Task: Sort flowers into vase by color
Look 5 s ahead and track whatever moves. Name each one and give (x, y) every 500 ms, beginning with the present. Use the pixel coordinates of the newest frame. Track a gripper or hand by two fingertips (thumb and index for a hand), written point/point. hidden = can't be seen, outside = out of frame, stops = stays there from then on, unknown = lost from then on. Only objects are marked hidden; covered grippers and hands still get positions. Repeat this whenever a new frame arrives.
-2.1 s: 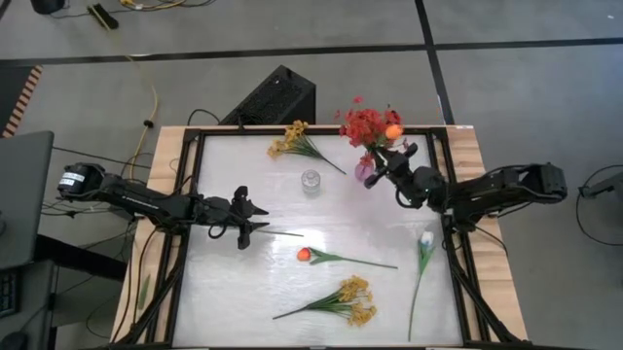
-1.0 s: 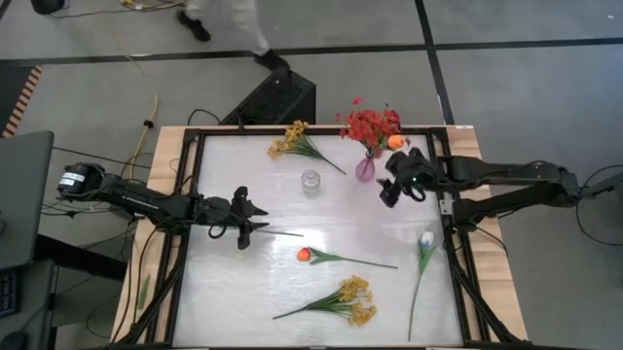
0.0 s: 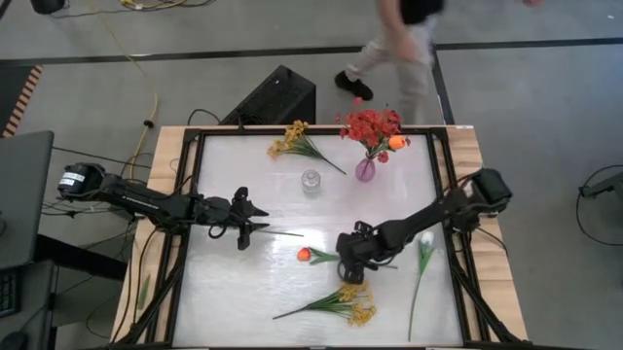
orange tulip: (336, 258) (338, 255) (358, 225) (421, 138) (431, 90) (410, 73) (396, 79) (392, 93) (392, 103) (390, 112) (383, 116)
orange tulip: (385, 151) (385, 151) (385, 151) (385, 151) (385, 151) (385, 151) (386, 152) (386, 157) (384, 163) (381, 167) (376, 167)
red flower bunch: (371, 132) (371, 132) (371, 132) (371, 132) (371, 132) (371, 132) (370, 133) (368, 135) (367, 139) (365, 141) (363, 142)
human hand: (417, 55)/(412, 63) (553, 143)/(549, 152) (590, 246)/(594, 255) outside outside outside outside outside outside outside outside
robot's right gripper: (344, 264)/(347, 250) (349, 265)/(350, 259) (352, 235)/(352, 235) (399, 157)/(399, 157) (436, 103)/(436, 103) (400, 81)/(400, 81) (385, 93)/(385, 93) (384, 108)/(384, 108) (383, 121)/(383, 121) stops

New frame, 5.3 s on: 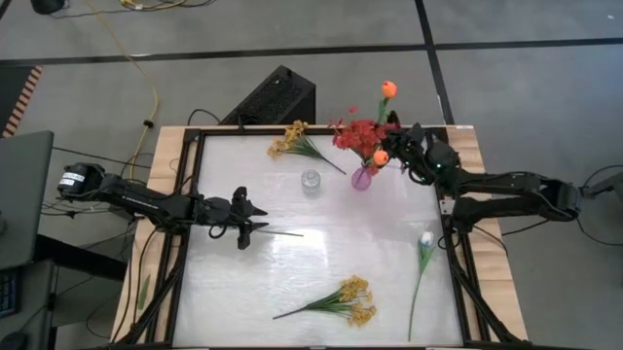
orange tulip: (380, 119) (373, 129) (367, 140) (364, 147) (365, 152) (365, 156) (371, 157) (387, 157) (381, 165) (381, 166) (387, 166)
orange tulip: (374, 166) (372, 173) (370, 179) (370, 182) (373, 182) (374, 182) (374, 183) (375, 184) (375, 182) (376, 184) (372, 188)
red flower bunch: (361, 142) (361, 149) (361, 157) (361, 159) (360, 159) (360, 159) (361, 159) (364, 159) (369, 157) (366, 159) (378, 160)
purple glass vase: (362, 178) (362, 185) (362, 192) (362, 194) (363, 193) (363, 192) (364, 193) (365, 193) (365, 193) (366, 193) (371, 196)
robot's left gripper: (268, 215)/(269, 223) (268, 215)/(269, 223) (268, 215)/(269, 223) (272, 211)/(273, 219) (318, 197)/(321, 209) (357, 177)/(361, 190) (370, 171)/(375, 183) (370, 179)/(371, 183) (369, 177)/(371, 182) (366, 173)/(371, 187) (365, 171)/(371, 185)
robot's right gripper: (375, 126)/(375, 125) (368, 133)/(368, 133) (363, 144)/(363, 143) (368, 146)/(368, 145) (372, 152)/(372, 152) (365, 155)/(365, 154) (364, 158)/(364, 158) (377, 160)/(377, 160) (373, 167)/(374, 165) (369, 168)/(378, 155) (379, 168)/(391, 147)

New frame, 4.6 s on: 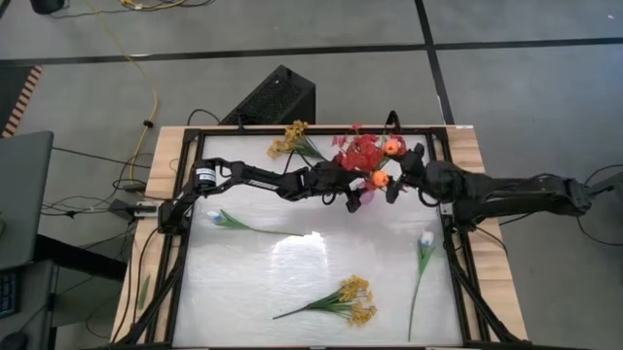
orange tulip: (382, 166) (388, 167) (391, 168) stops
red flower bunch: (365, 159) (378, 160) (380, 158) (383, 160) (389, 157) stops
purple glass vase: (366, 193) (371, 197) (373, 199) stops
robot's left gripper: (365, 174)/(371, 187) (365, 171)/(371, 185) (364, 174)/(370, 188) (364, 175)/(369, 189) (363, 176)/(368, 190) (363, 176)/(368, 190) (362, 175)/(367, 189) (346, 167)/(350, 183) (304, 171)/(310, 188) (304, 218)/(301, 235) (307, 267)/(303, 285)
robot's right gripper: (372, 170)/(383, 155) (380, 171)/(391, 150) (385, 174)/(393, 150) (385, 156)/(399, 136) (393, 158)/(402, 145) (394, 150)/(402, 139) (398, 147)/(406, 133) (398, 168)/(402, 149) (398, 246)/(392, 227) (398, 283)/(406, 267) (363, 285)/(367, 265)

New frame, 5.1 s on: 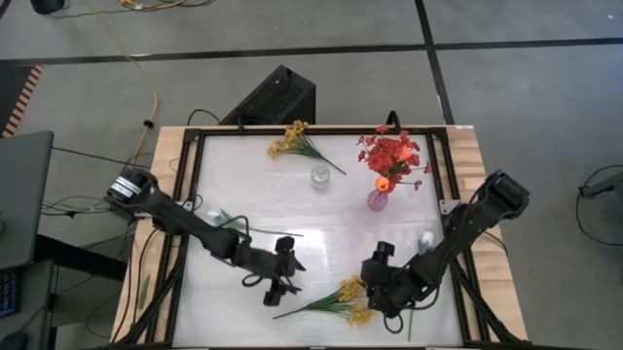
yellow flower bunch: (338, 303) (338, 303) (338, 294) (339, 284) (340, 274) (324, 199) (309, 123) (322, 123) (331, 126) (331, 141) (340, 149)
robot's left gripper: (306, 270)/(303, 288) (316, 278)/(314, 296) (318, 296)/(317, 315) (314, 297)/(315, 313) (320, 271)/(320, 271) (312, 179)/(312, 179) (311, 142)/(311, 142) (328, 135)/(329, 135) (326, 140)/(326, 140) (325, 155)/(326, 157) (324, 155)/(328, 162)
robot's right gripper: (360, 283)/(364, 264) (356, 277)/(359, 257) (365, 290)/(368, 269) (366, 291)/(369, 270) stops

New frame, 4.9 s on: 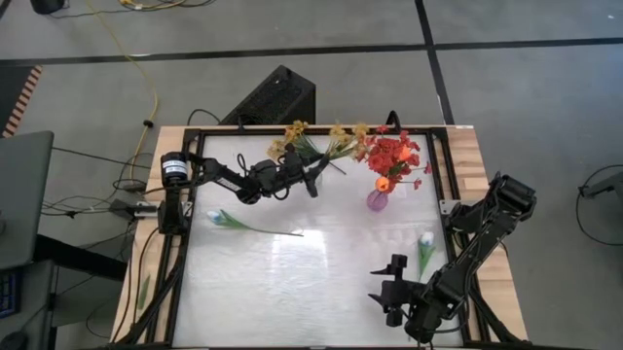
yellow flower bunch: (340, 150) (343, 146) (343, 146) (343, 146) (343, 146) (340, 145) (328, 143) (321, 149) (321, 169) (323, 176) (321, 179)
robot's left gripper: (324, 156)/(328, 162) (308, 166)/(313, 175) (310, 161)/(314, 170) (319, 157)/(324, 171) (330, 150)/(338, 166) (334, 148)/(340, 158) (335, 155)/(335, 155) (322, 156)/(322, 156) (322, 166)/(325, 175) (312, 171)/(317, 188) (273, 165)/(277, 183)

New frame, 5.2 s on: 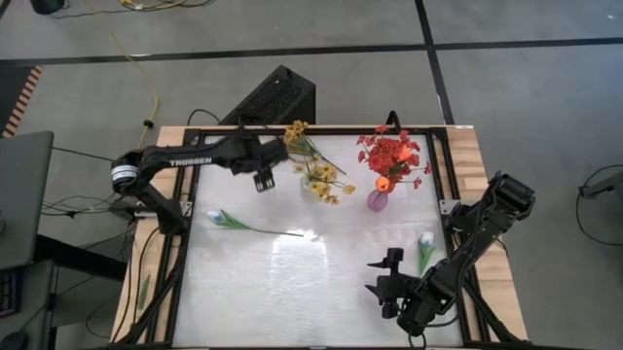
yellow flower bunch: (301, 146) (301, 146) (301, 146) (301, 146) (301, 146) (301, 146) (283, 145) (230, 127) (238, 132) (245, 137) (256, 135)
human hand: outside outside outside (317, 346)/(314, 326) (312, 346)/(308, 326) (303, 345)/(297, 326) (284, 348)/(277, 336) outside outside outside outside
robot's left gripper: (259, 150)/(265, 167) (263, 129)/(278, 130) (310, 129)/(323, 133) (326, 141)/(325, 157) (322, 143)/(319, 159) (315, 149)/(312, 161) (296, 146)/(296, 146) (250, 119)/(250, 119) (234, 131)/(234, 131) (260, 149)/(260, 149) (273, 149)/(273, 149)
robot's right gripper: (366, 285)/(368, 264) (364, 282)/(367, 262) (364, 281)/(367, 260) (365, 280)/(368, 260) (367, 276)/(370, 257) (367, 278)/(370, 258) (367, 278)/(370, 258) (367, 277)/(370, 258) (361, 276)/(365, 256) (356, 277)/(359, 257) (356, 277)/(359, 257)

